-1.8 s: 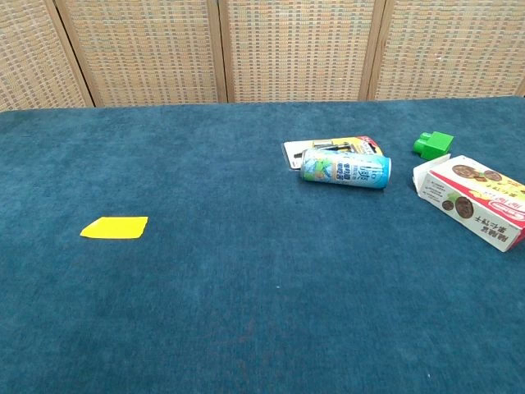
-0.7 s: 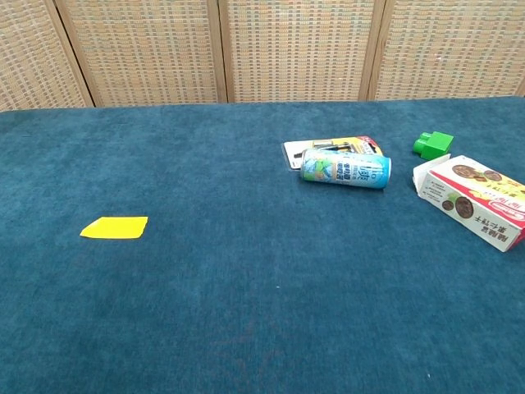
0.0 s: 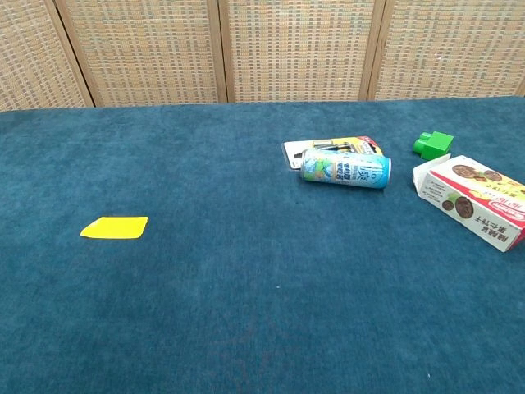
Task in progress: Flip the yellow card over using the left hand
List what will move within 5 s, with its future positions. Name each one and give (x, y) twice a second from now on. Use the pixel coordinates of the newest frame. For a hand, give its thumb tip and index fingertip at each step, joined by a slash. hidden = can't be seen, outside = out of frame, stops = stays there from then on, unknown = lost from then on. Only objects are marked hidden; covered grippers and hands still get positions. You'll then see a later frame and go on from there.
left robot hand: outside (17, 233)/(61, 168) (37, 227)/(73, 185) (52, 228)/(74, 208) (68, 231)/(88, 213) (70, 237)/(100, 198) (72, 243)/(112, 182) (78, 241)/(119, 170) (84, 238)/(124, 168) (93, 225)/(130, 164) (100, 209)/(132, 157)

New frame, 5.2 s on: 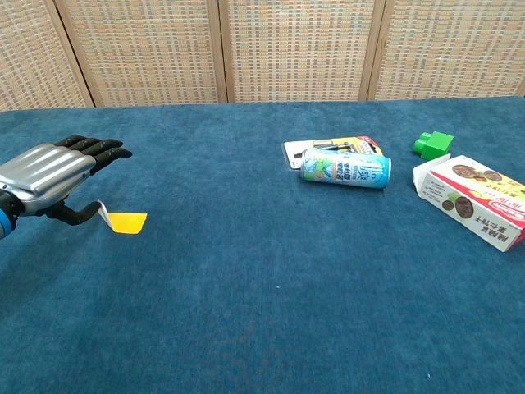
left robot hand: (98, 204)/(130, 154) (98, 196)/(132, 156) (91, 219)/(130, 152) (74, 231)/(122, 154) (68, 235)/(105, 187) (78, 225)/(98, 208) (77, 229)/(96, 212) (79, 235)/(98, 217) (81, 230)/(98, 212) (87, 229)/(104, 213) (89, 232)/(106, 216)

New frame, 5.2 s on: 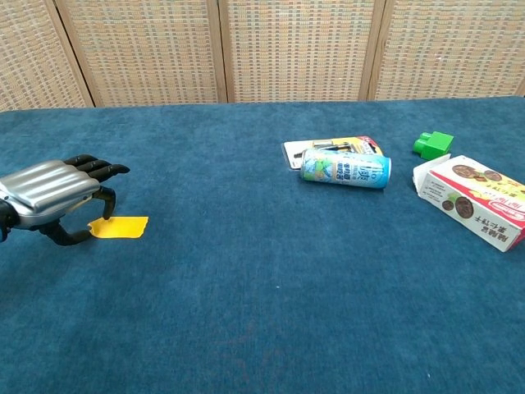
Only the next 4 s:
yellow card with white back: (118, 227) (119, 227) (119, 227) (120, 227) (121, 226) (128, 224) (135, 213) (139, 174) (135, 251)
left robot hand: (90, 233)/(107, 218) (94, 232)/(103, 222) (91, 229)/(96, 222) (93, 225)/(97, 222) (96, 222)/(99, 217) (114, 212)/(117, 208) (132, 194)/(135, 190) (127, 149)/(130, 143) (0, 152)/(21, 103)

